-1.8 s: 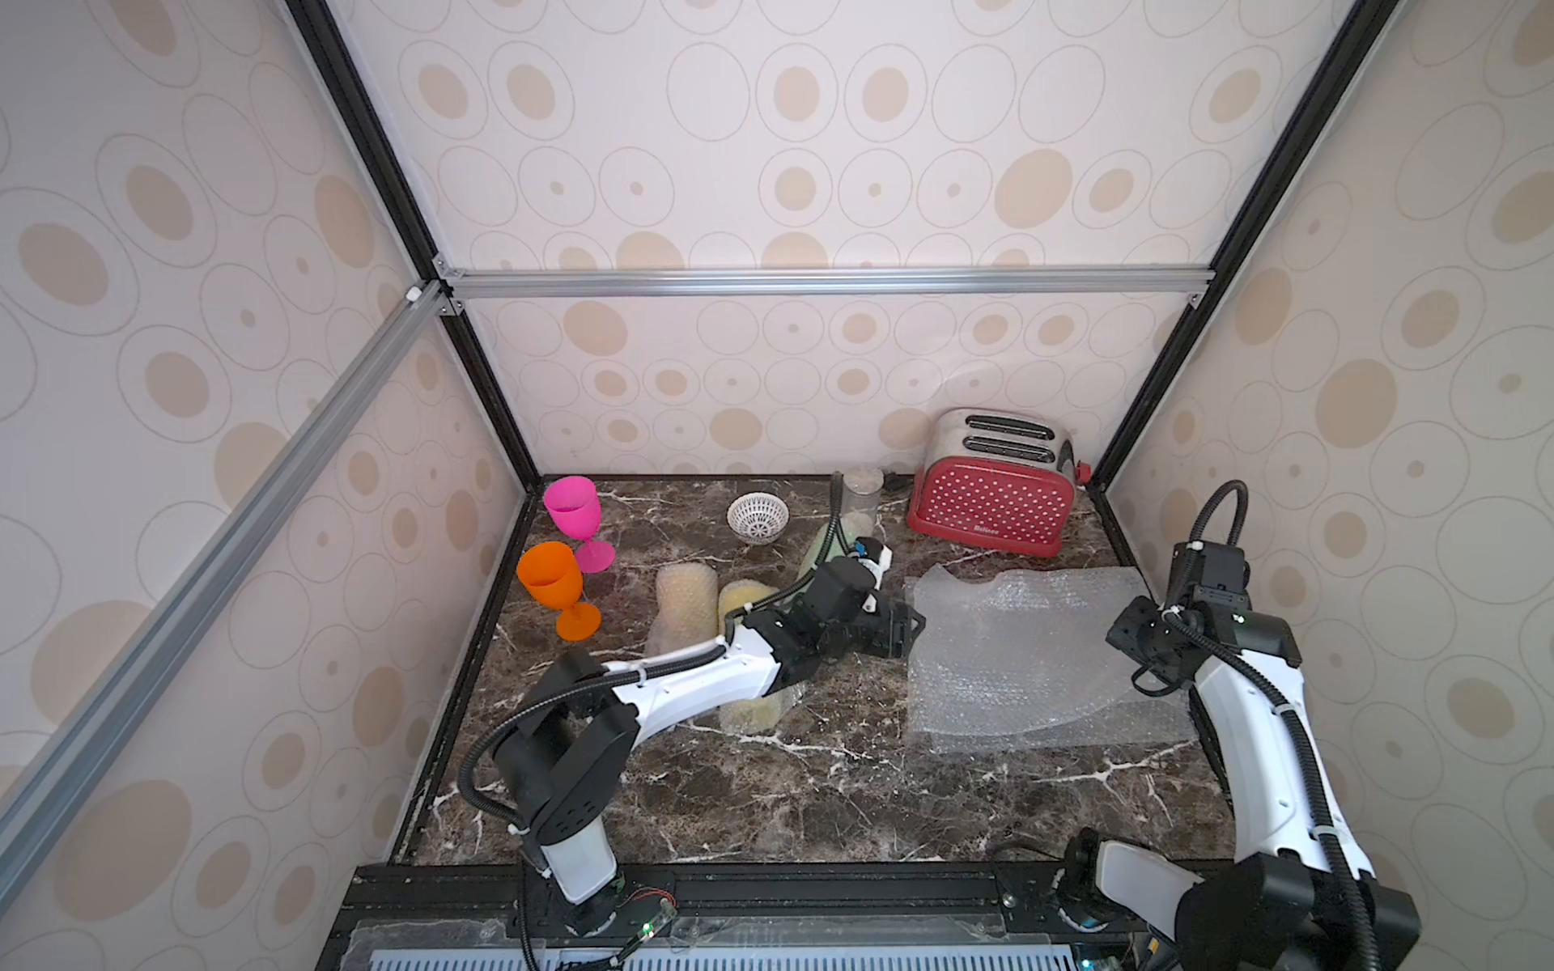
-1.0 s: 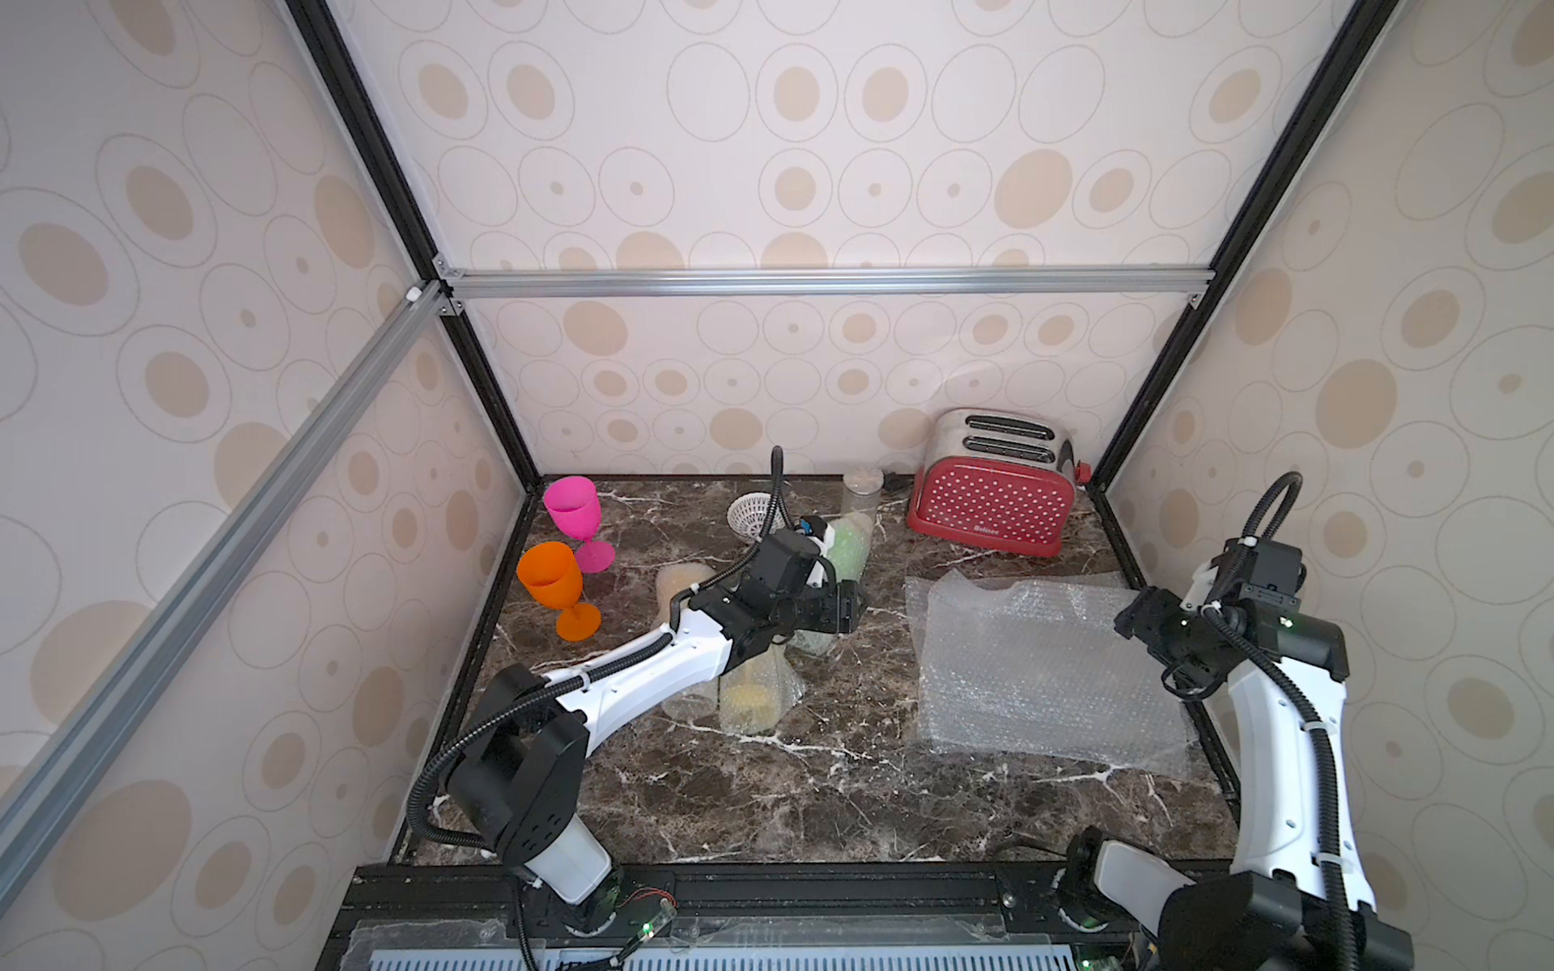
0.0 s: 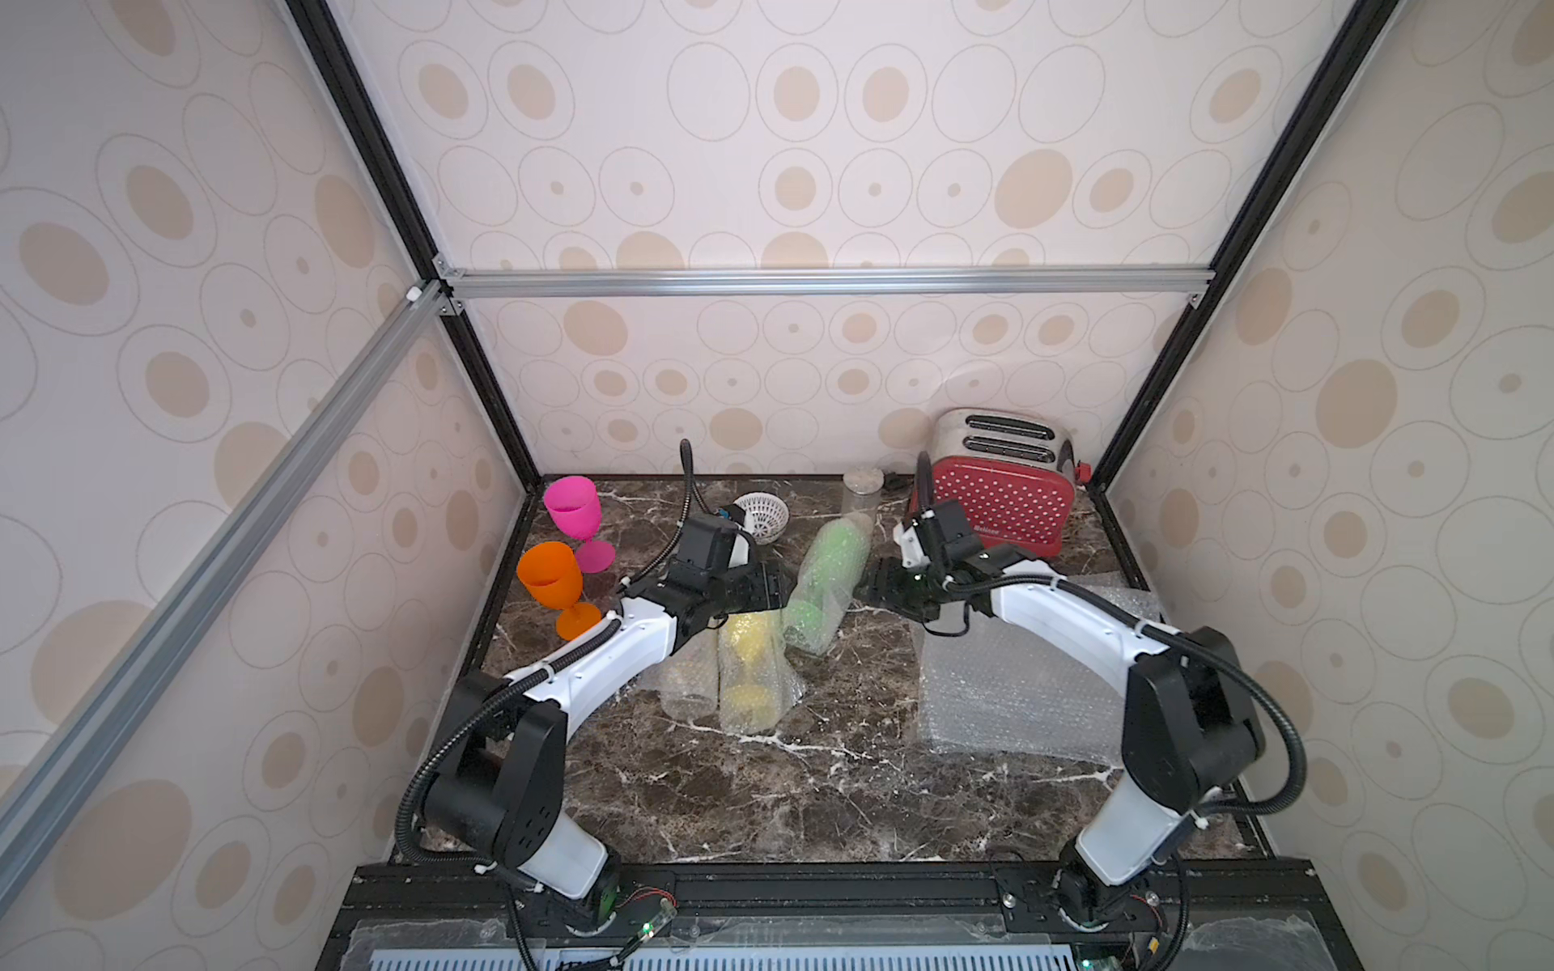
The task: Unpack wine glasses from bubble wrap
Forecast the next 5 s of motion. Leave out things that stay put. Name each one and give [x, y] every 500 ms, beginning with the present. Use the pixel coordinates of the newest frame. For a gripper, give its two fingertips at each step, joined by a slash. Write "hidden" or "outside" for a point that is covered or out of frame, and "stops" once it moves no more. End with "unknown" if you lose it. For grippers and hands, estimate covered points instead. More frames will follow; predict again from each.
green wine glass: [825, 578] [833, 594] [841, 611] [850, 631] [860, 653] stops
bubble wrap sheet: [825, 583] [835, 599] [845, 616] [855, 635] [866, 658] [870, 663] stops
left gripper: [789, 578]/[784, 604] [790, 584]/[783, 610] [791, 590]/[781, 615] [796, 602]/[787, 628] [829, 637]/[824, 665] [863, 661]/[854, 680] [868, 666]/[863, 677] stops
right gripper: [857, 583]/[864, 604] [855, 591]/[862, 613] [854, 600]/[859, 622] [856, 617]/[861, 638] [875, 654]/[880, 671] [887, 664]/[892, 681] [889, 666]/[894, 682] [881, 666]/[889, 686] [873, 661]/[885, 686] stops

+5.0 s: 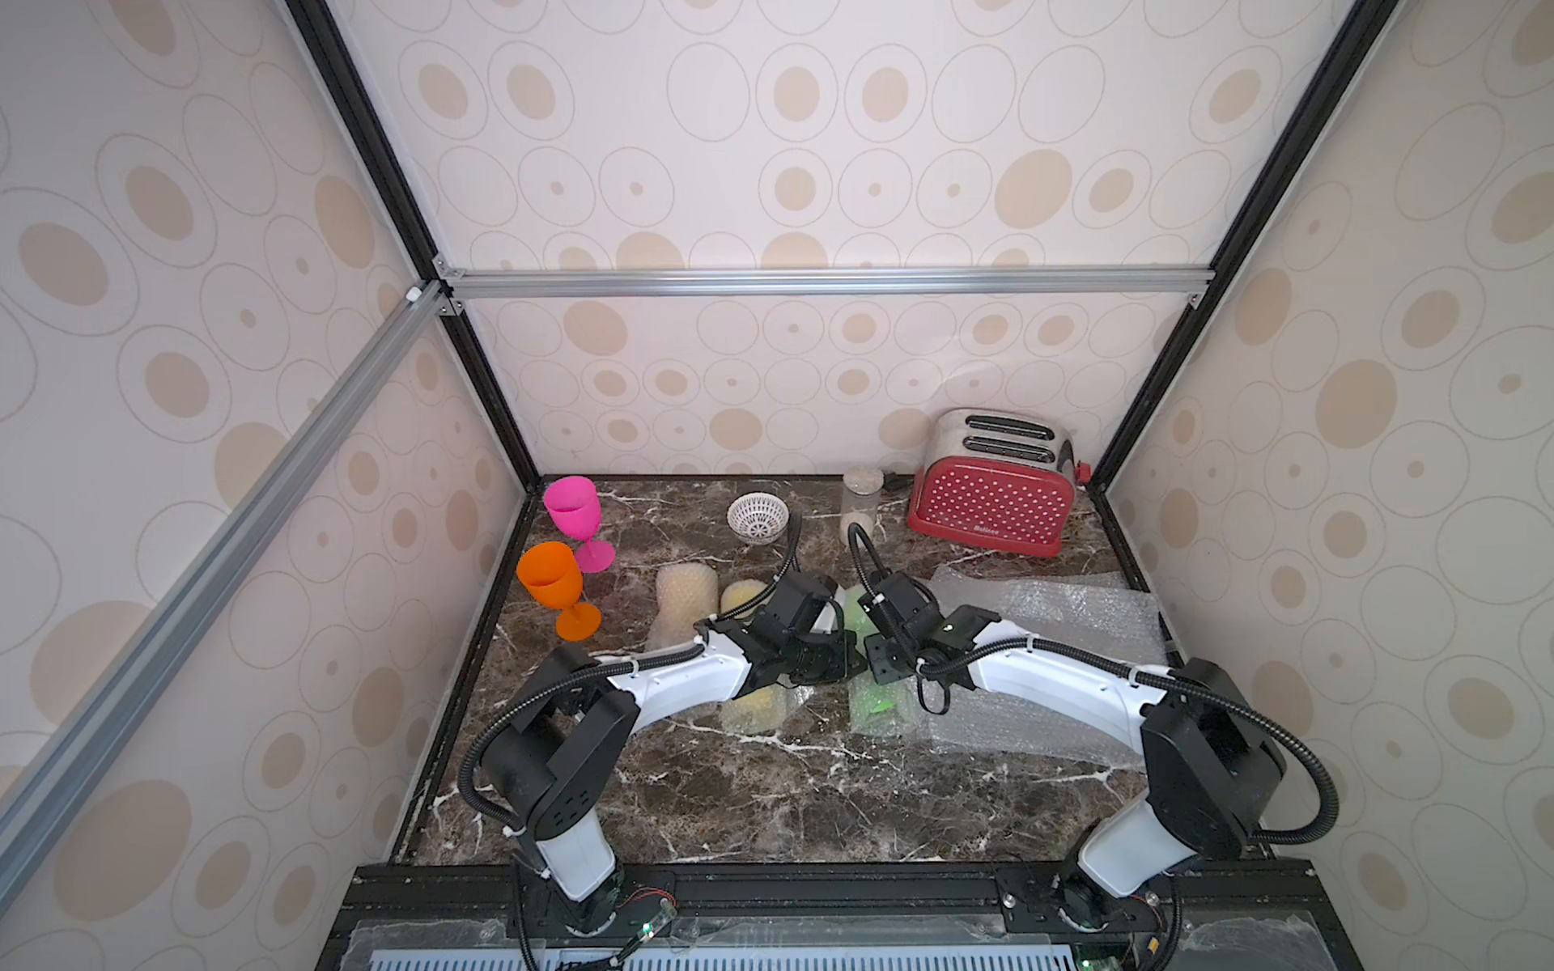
green wine glass: [872, 655] [872, 655] [871, 657] [870, 661] [867, 665] [867, 665] [865, 665] [860, 665] [854, 665] [849, 671] [852, 680]
left gripper: [869, 660]/[867, 668] [868, 662]/[865, 669] [866, 664]/[864, 671] [865, 671]/[862, 676] [862, 677]/[860, 682] [862, 677]/[860, 682] [865, 676]/[861, 682] [868, 668]/[864, 676] [869, 658]/[866, 667] [859, 668]/[856, 678] [842, 683]/[837, 694]
right gripper: [867, 655]/[879, 680] [870, 651]/[879, 673] [875, 646]/[882, 665] [888, 638]/[893, 654] [918, 624]/[929, 641] [908, 647]/[924, 665] [893, 663]/[904, 677] [880, 663]/[889, 673] [868, 659]/[875, 667] [864, 658]/[870, 665] [887, 669]/[892, 676]

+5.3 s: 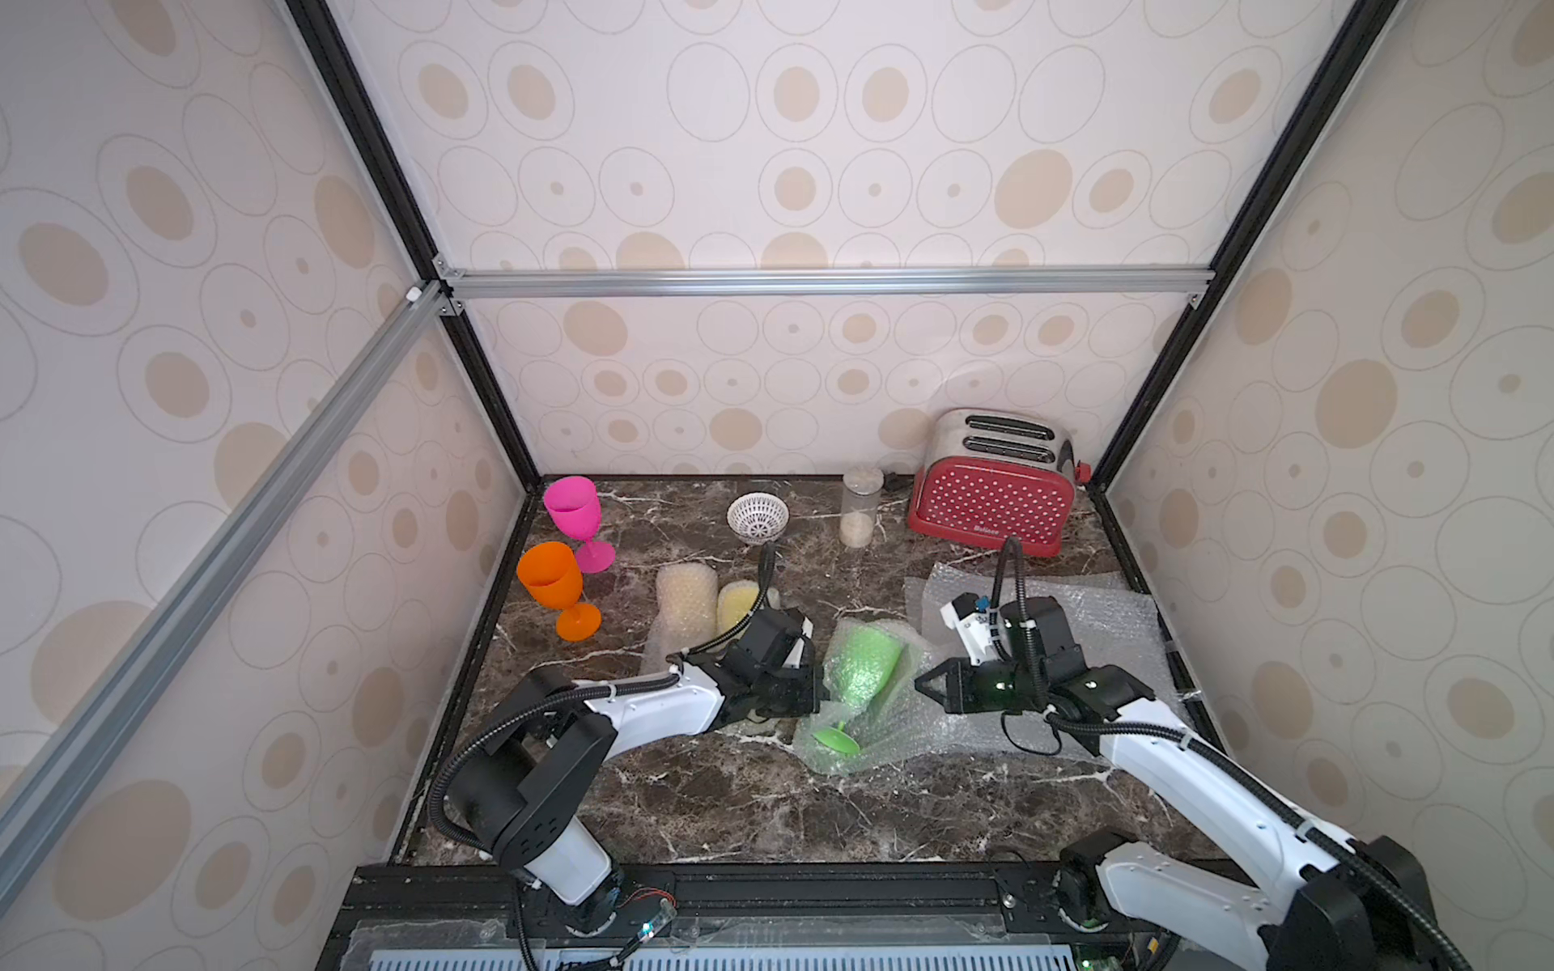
green wine glass: [857, 687] [855, 687] [848, 686] [838, 684] [828, 682] [820, 692] [818, 692] [818, 692] [820, 695] [841, 698] [859, 693]
left gripper: [830, 689]/[825, 702] [813, 675]/[809, 694] [820, 649]/[813, 668] [814, 650]/[810, 669] [809, 651]/[806, 670] [792, 660]/[787, 674] [794, 655]/[789, 670] [794, 646]/[789, 660] [794, 661]/[789, 673] [794, 664]/[789, 677] [782, 617]/[776, 638]
right gripper: [913, 682]/[918, 689] [923, 687]/[928, 694] [932, 686]/[937, 694] [954, 691]/[959, 700] [976, 697]/[981, 706] [987, 704]/[998, 718] [973, 679]/[987, 700] [853, 699]/[867, 716] [815, 721]/[822, 738] [838, 729]/[845, 742] [858, 727]/[869, 741]

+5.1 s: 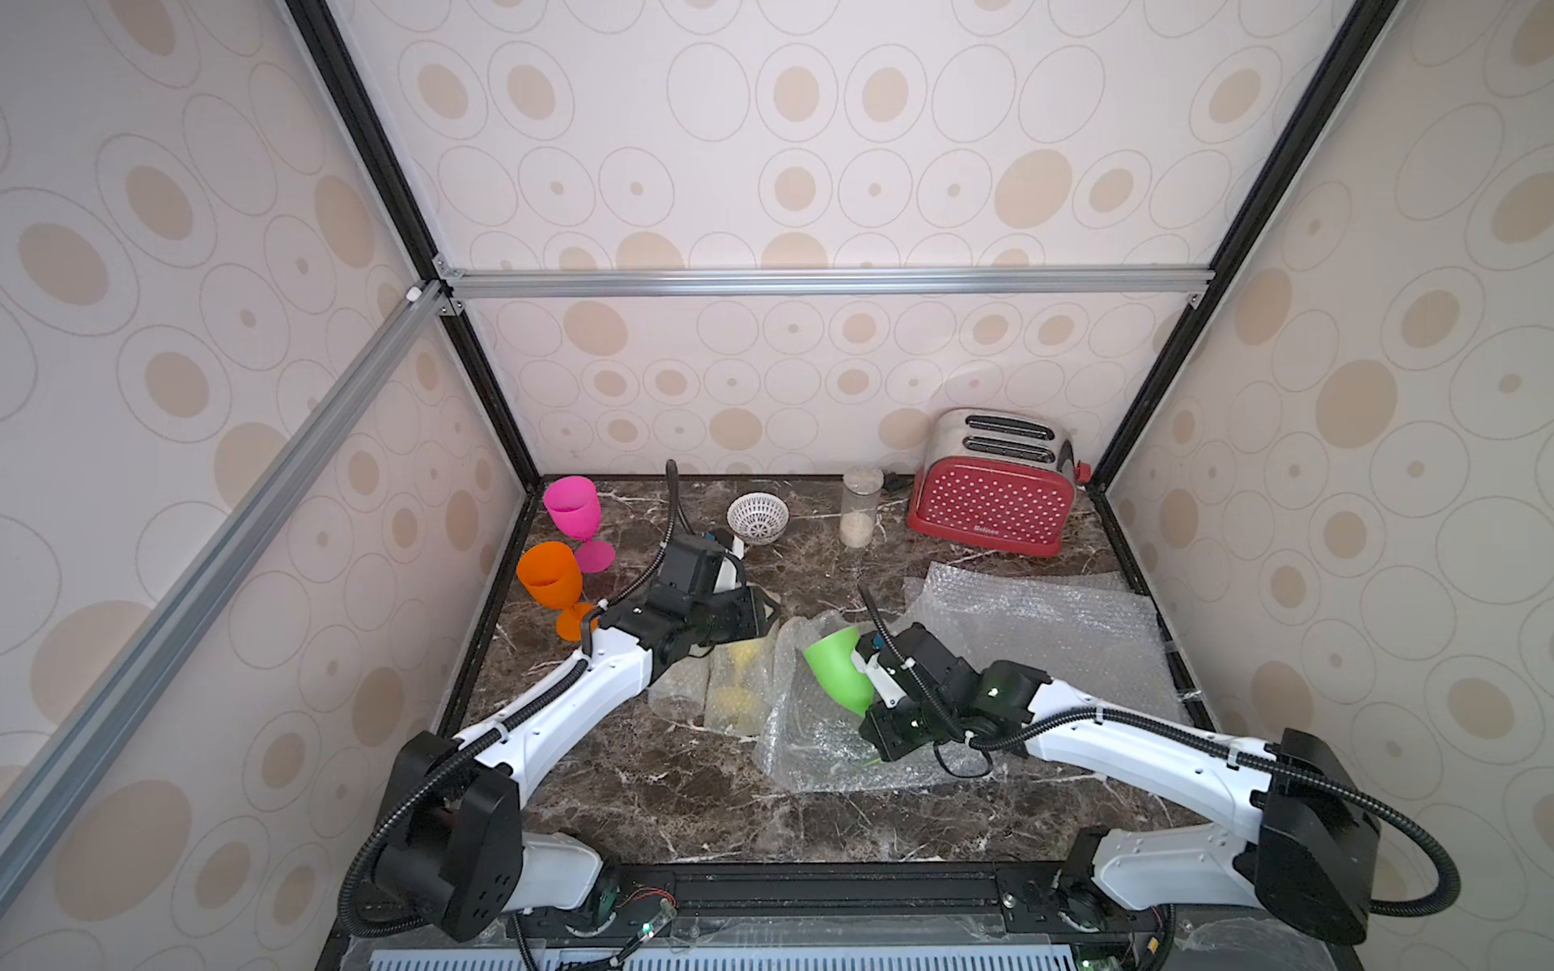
green wine glass: [862, 692] [845, 692] [844, 684] [840, 673] [827, 652] [814, 631] [737, 519] [679, 503] [652, 514] stops
left gripper: [779, 604]/[772, 629] [801, 612]/[792, 626] [799, 625]/[790, 638] [794, 632]/[787, 644] [783, 613]/[776, 624] [772, 594]/[765, 604] [708, 497]/[700, 510] [666, 478]/[658, 491] [649, 485]/[642, 497] stops
right gripper: [862, 726]/[874, 740] [857, 726]/[869, 738] [856, 719]/[868, 733] [855, 712]/[868, 728] [858, 704]/[874, 727] [861, 696]/[880, 726] [872, 694]/[889, 728] [880, 691]/[897, 727] [883, 690]/[900, 726] [883, 691]/[901, 726] [904, 687]/[921, 723]

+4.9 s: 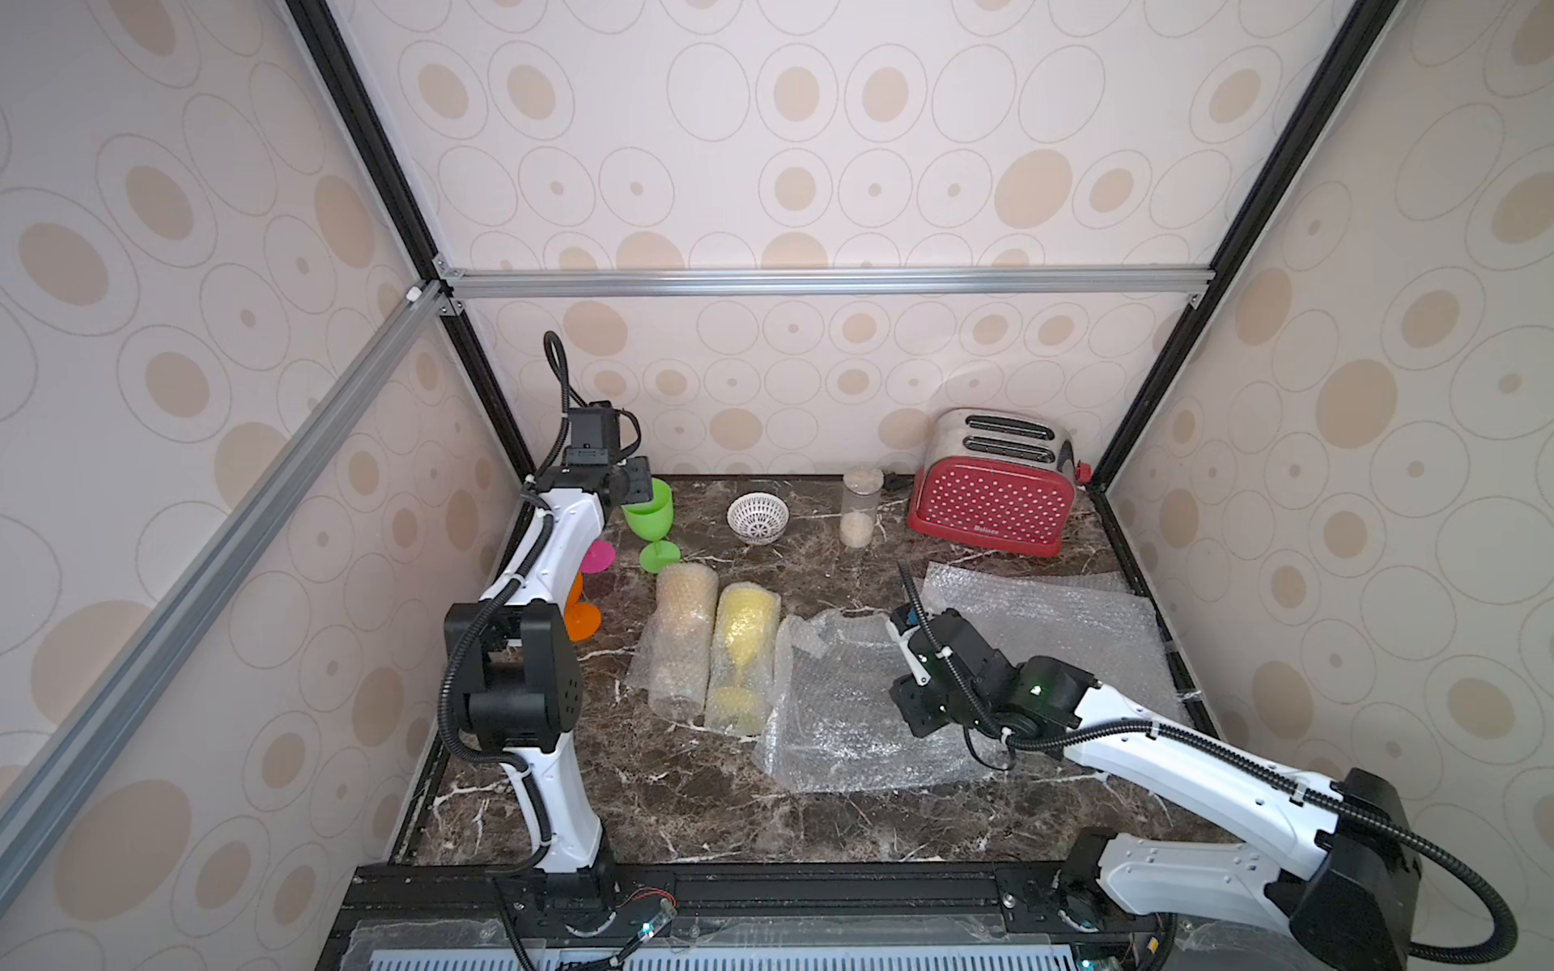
bubble wrap sheet: [879, 706] [879, 706] [879, 706] [879, 706] [879, 704] [890, 671] [937, 644] [1009, 650] [1022, 668] stops
left gripper: [656, 481]/[639, 493] [677, 502]/[668, 527] [764, 605]/[755, 631] [815, 670]/[803, 694] [799, 674]/[794, 688] [797, 653]/[792, 668] [835, 623]/[828, 637] [926, 619]/[919, 631] [953, 627]/[938, 649] [928, 601]/[914, 631] [801, 610]/[792, 641]
right gripper: [891, 689]/[910, 726] [957, 680]/[962, 714] [974, 702]/[974, 737] [954, 707]/[956, 740] [951, 718]/[953, 737] [971, 705]/[973, 722] [1032, 682]/[1036, 697] [1085, 675]/[1092, 688] [1085, 675]/[1097, 692] [1042, 636]/[1050, 658] [864, 635]/[873, 661]

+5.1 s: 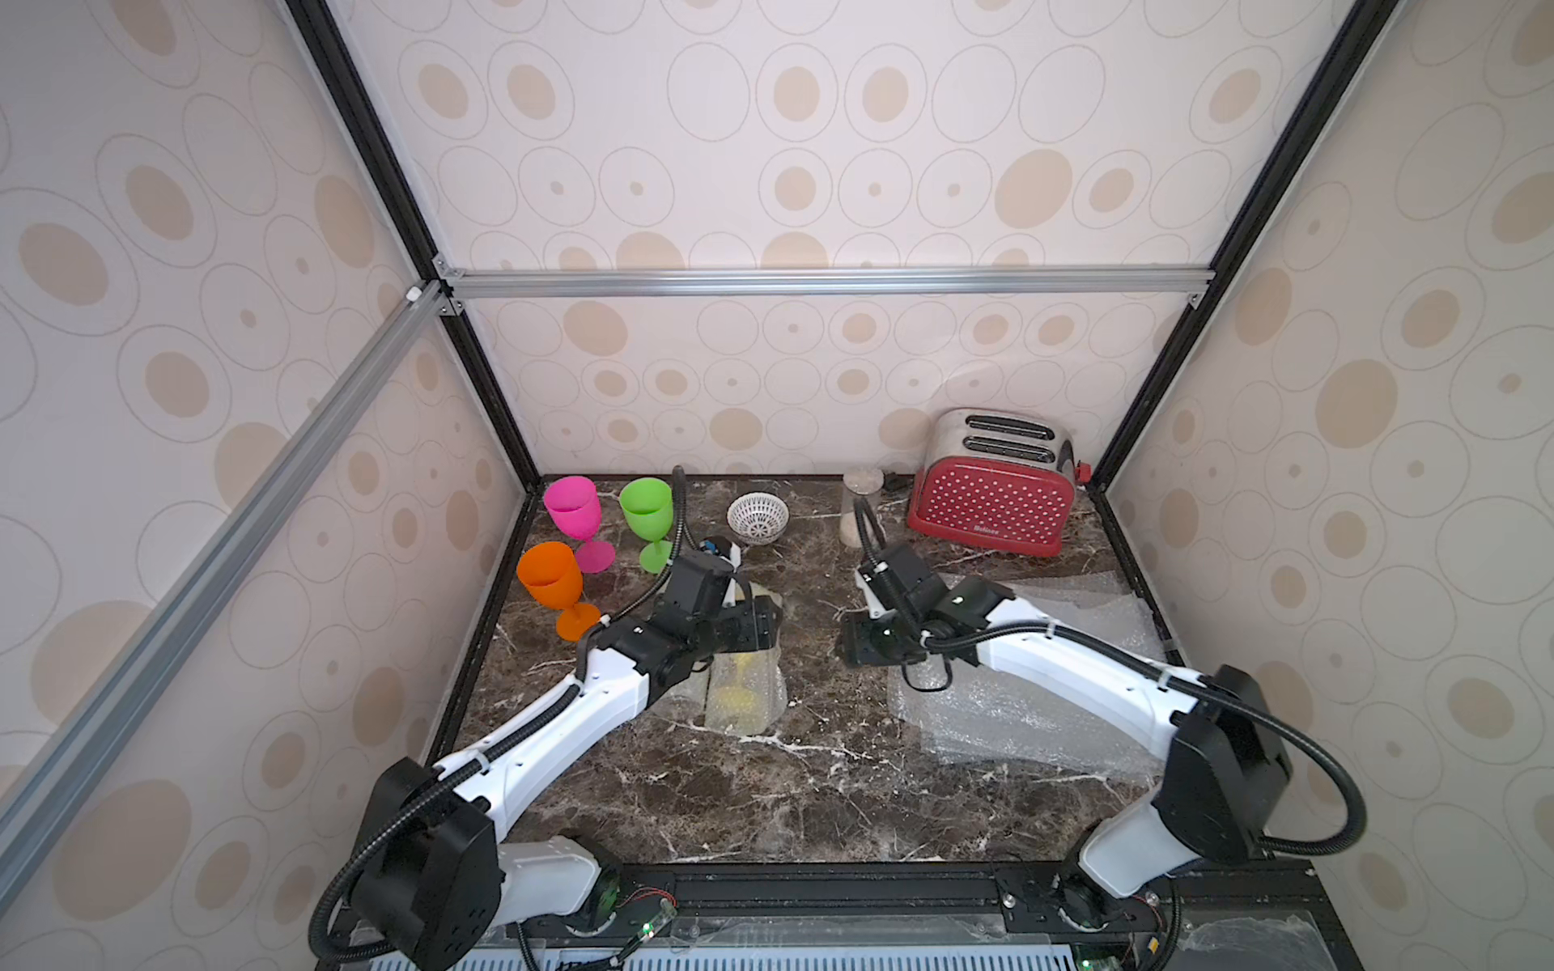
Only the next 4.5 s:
yellow wine glass: [741, 653] [741, 653] [753, 659] [782, 677] [782, 677] [788, 675] [798, 671] stops
bubble wrap sheet: [745, 658] [745, 658] [758, 664] [787, 682] [788, 682] [795, 681] [806, 680] stops
left gripper: [782, 612]/[775, 643] [748, 636]/[741, 665] [761, 644]/[750, 671] [787, 660]/[772, 687] [795, 683]/[784, 699] [797, 687]/[790, 697] [802, 683]/[797, 693] stops
right gripper: [838, 636]/[847, 663] [765, 660]/[772, 685] [785, 670]/[790, 691] [816, 685]/[823, 704] [816, 685]/[823, 704] [817, 685]/[825, 705] [818, 685]/[827, 708] [818, 679]/[828, 703] [815, 668]/[824, 690] [811, 658]/[818, 677]

